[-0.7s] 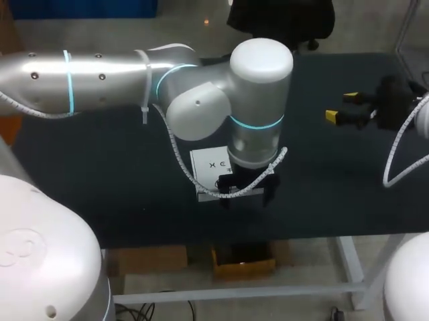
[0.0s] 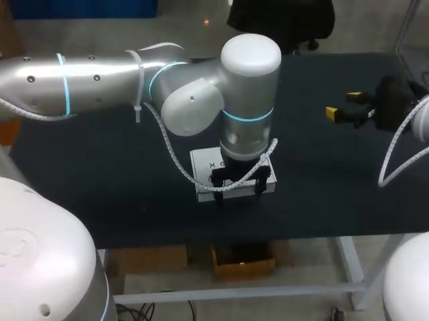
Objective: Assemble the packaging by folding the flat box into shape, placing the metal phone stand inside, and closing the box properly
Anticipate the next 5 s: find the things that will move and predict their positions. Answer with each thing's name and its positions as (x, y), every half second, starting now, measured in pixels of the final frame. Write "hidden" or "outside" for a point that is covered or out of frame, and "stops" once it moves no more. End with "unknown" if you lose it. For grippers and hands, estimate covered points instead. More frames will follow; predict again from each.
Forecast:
white cardboard box: (233, 172) (228, 160) (224, 148) (220, 134) (217, 113) (214, 96) (214, 88) (214, 82) stops
robot's left gripper: (238, 194) (234, 185) (227, 171) (221, 152) (218, 127) (214, 108) (215, 91) (216, 98) (199, 114) (186, 112) (185, 120)

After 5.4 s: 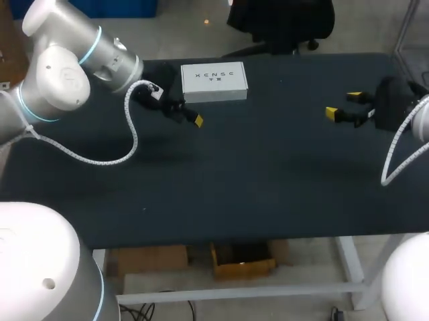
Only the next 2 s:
robot's left gripper: (188, 118) (186, 111) (178, 118) (172, 118) (172, 109)

